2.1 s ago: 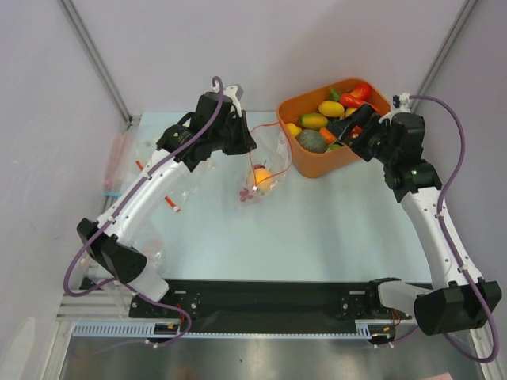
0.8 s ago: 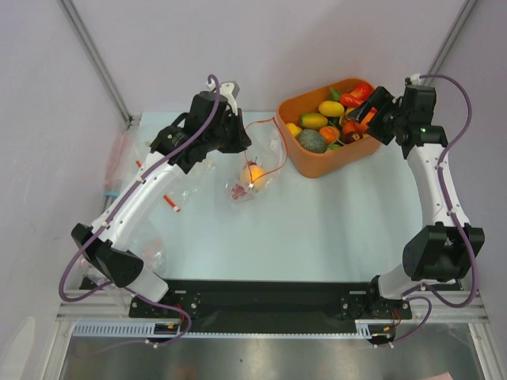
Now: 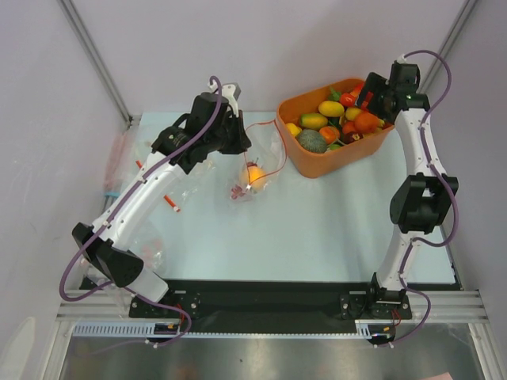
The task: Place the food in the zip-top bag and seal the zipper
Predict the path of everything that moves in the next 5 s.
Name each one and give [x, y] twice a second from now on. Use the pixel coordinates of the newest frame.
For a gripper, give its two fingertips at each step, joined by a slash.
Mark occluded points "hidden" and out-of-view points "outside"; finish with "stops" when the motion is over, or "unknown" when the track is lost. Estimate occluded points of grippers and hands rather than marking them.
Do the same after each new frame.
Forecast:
toy orange: [366, 123] [366, 123] [366, 123] [366, 123] [367, 124] [368, 125] [369, 126] [369, 126] [366, 115] [357, 104] [319, 122]
toy carrot with green leaves: [353, 101] [353, 101] [353, 101] [353, 101] [354, 101] [355, 102] [356, 103] [355, 108] [355, 120] [356, 131] [357, 131]
robot's right gripper: [356, 104]/[380, 116] [359, 112]/[383, 122] [361, 117]/[385, 125] [360, 117]/[384, 125] [360, 118]/[384, 126] [360, 120]/[384, 127] [361, 121]/[386, 128] [360, 125]/[384, 132] [360, 124]/[381, 130] [352, 104]/[375, 109] [296, 127]/[319, 124]

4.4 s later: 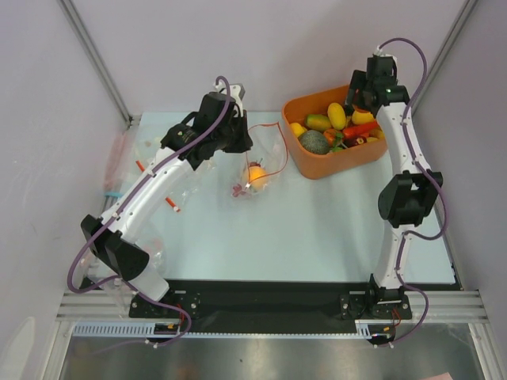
clear zip-top bag with red zipper: [261, 161] [264, 163] [268, 164] [270, 165] [272, 166] [272, 166] [271, 167] stops
toy orange: [362, 101] [324, 120] [286, 138] [281, 161] [277, 179] [277, 180] [277, 181] [276, 182] stops
robot's left gripper: [251, 143]/[251, 143] [254, 140]/[254, 140] [260, 144]/[260, 144] [268, 145]/[268, 145] [268, 145]/[268, 145] [268, 145]/[268, 145] [265, 146]/[265, 146] [264, 146]/[264, 146] [260, 146]/[260, 146] stops
robot's right gripper: [353, 102]/[376, 108] [302, 125]/[325, 123] [269, 144]/[290, 136] [265, 156]/[290, 149] [280, 144]/[306, 140] [310, 132]/[338, 135] [315, 133]/[343, 138] [316, 125]/[343, 132] [311, 127]/[337, 134] [306, 134]/[330, 142] [320, 125]/[343, 136]

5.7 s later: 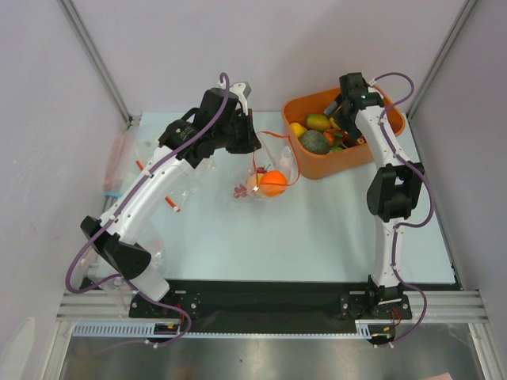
clear zip-top bag with red zipper: [267, 167] [266, 169] [264, 168] [265, 168] [266, 167] [267, 165] [268, 165] [267, 172] [265, 174] [266, 178] [265, 182]
toy orange: [273, 183] [273, 186] [270, 185] [270, 184] [271, 182] [270, 182] [271, 181] [270, 192] [275, 189] [270, 196] [272, 200]
toy carrot with green leaves: [358, 130] [358, 130] [360, 120] [357, 111] [326, 124] [298, 151] [281, 175] [273, 171] [269, 174] [266, 179] [262, 185]
robot's left gripper: [260, 146]/[260, 146] [259, 148]/[259, 148] [257, 148]/[257, 148] [257, 147]/[257, 147] [259, 145]/[259, 145] [259, 143]/[259, 143] [261, 141]/[261, 141] [260, 148]/[260, 148] [267, 151]/[267, 151] [265, 157]/[265, 157] [262, 158]/[262, 158]
robot's right gripper: [331, 119]/[349, 136] [334, 126]/[346, 142] [341, 132]/[341, 132] [347, 111]/[347, 111] [322, 127]/[322, 127] [291, 169]/[291, 169] [286, 186]/[286, 186] [276, 179]/[276, 179] [266, 173]/[270, 176] [270, 163]/[281, 170] [317, 125]/[328, 133]

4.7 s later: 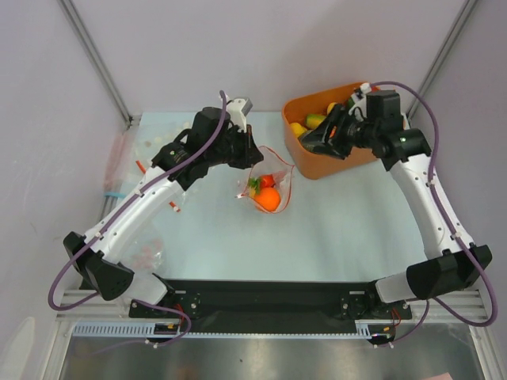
clear zip-top bag with red zipper: [267, 180] [265, 184] [265, 184] [266, 183] [268, 180] [269, 177] [271, 177] [273, 175] stops
toy orange: [268, 199] [272, 201] [269, 202] [270, 201] [271, 199] [273, 195] [275, 195] [278, 193] [283, 188] [288, 185] [284, 189]
yellow toy mango: [337, 116] [337, 116] [337, 116] [337, 116] [336, 112] [334, 104] [312, 140] [290, 166] [279, 169] [280, 165] [276, 166]
robot's right gripper: [303, 140]/[313, 149] [326, 110]/[341, 118] [330, 112]/[352, 117] [328, 112]/[349, 115] [331, 119]/[346, 121] [326, 107]/[342, 110] [297, 142]/[314, 142] [279, 176]/[294, 176] [269, 172]/[285, 175] [273, 163]/[290, 167] [281, 156]/[299, 159]

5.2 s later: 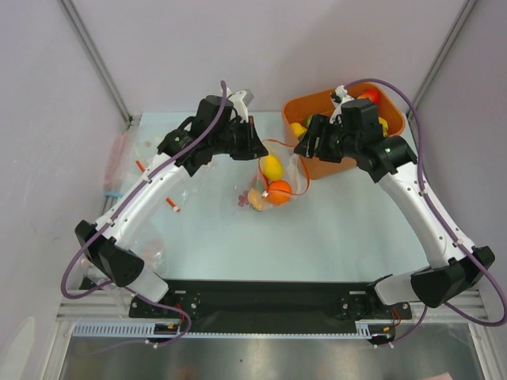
clear zip-top bag with red zipper: [274, 176] [272, 177] [273, 179] [275, 181] [276, 183] [276, 186] [269, 190] [265, 190] [267, 188] [268, 184] [266, 183]
toy orange: [279, 192] [277, 194] [277, 196] [278, 197] [280, 199] [280, 203] [274, 207] [269, 207] [270, 206] [271, 203] [271, 199]
toy carrot with green leaves: [262, 182] [257, 183] [259, 184] [266, 185] [268, 185] [267, 187] [256, 191] [251, 191] [253, 188] [256, 184] [252, 184]
yellow toy mango: [272, 167] [270, 169] [271, 169] [279, 171] [284, 174] [283, 181] [272, 187] [267, 188] [271, 186] [273, 184] [269, 180]
robot's left gripper: [267, 153]/[267, 153] [267, 153]/[267, 153] [266, 153]/[266, 153] [262, 168]/[262, 168] [257, 164]/[257, 164] [256, 170]/[256, 170] [257, 167]/[257, 167] [256, 165]/[256, 165] [256, 164]/[256, 164] [258, 160]/[258, 160] [257, 158]/[257, 158]
robot's right gripper: [295, 150]/[312, 153] [293, 155]/[304, 156] [295, 159]/[299, 160] [297, 151]/[297, 151] [291, 148]/[297, 148] [299, 140]/[319, 144] [326, 129]/[350, 143] [358, 124]/[371, 145] [367, 114]/[379, 136] [367, 100]/[380, 122] [363, 97]/[378, 119]

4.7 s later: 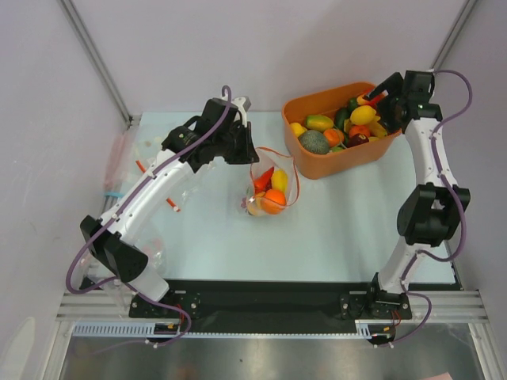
clear zip-top bag with red zipper: [271, 181] [264, 183] [266, 181] [265, 180] [267, 175] [269, 177] [276, 176] stops
toy orange: [273, 202] [270, 198] [269, 199] [269, 197] [270, 193] [274, 195] [280, 194] [285, 187] [288, 187] [287, 191] [284, 192]
toy carrot with green leaves: [263, 180] [247, 186] [256, 182] [250, 182] [255, 175] [256, 179] [264, 178] [261, 174] [261, 176] [261, 179] [257, 180]
yellow toy mango: [279, 181] [265, 180] [272, 180] [267, 179] [272, 173] [273, 177] [281, 175] [282, 167] [285, 171] [285, 173] [282, 174]
yellow toy lemon: [363, 116] [363, 116] [363, 116] [363, 116] [362, 114] [347, 110] [318, 127] [289, 153] [274, 165] stops
robot's left gripper: [257, 159]/[257, 159] [257, 157]/[257, 157] [256, 157]/[256, 157] [256, 155]/[256, 155] [256, 150]/[256, 150] [261, 152]/[261, 152] [266, 150]/[266, 150] [271, 143]/[271, 143] [272, 144]/[272, 144] [271, 146]/[271, 146] [270, 148]/[270, 148]
robot's right gripper: [365, 98]/[379, 120] [362, 101]/[376, 121] [359, 107]/[372, 126] [359, 108]/[369, 123] [358, 105]/[369, 119] [343, 99]/[357, 112] [311, 121]/[327, 128] [280, 154]/[296, 157] [278, 154]/[299, 159] [287, 156]/[313, 158] [308, 170]/[328, 174]

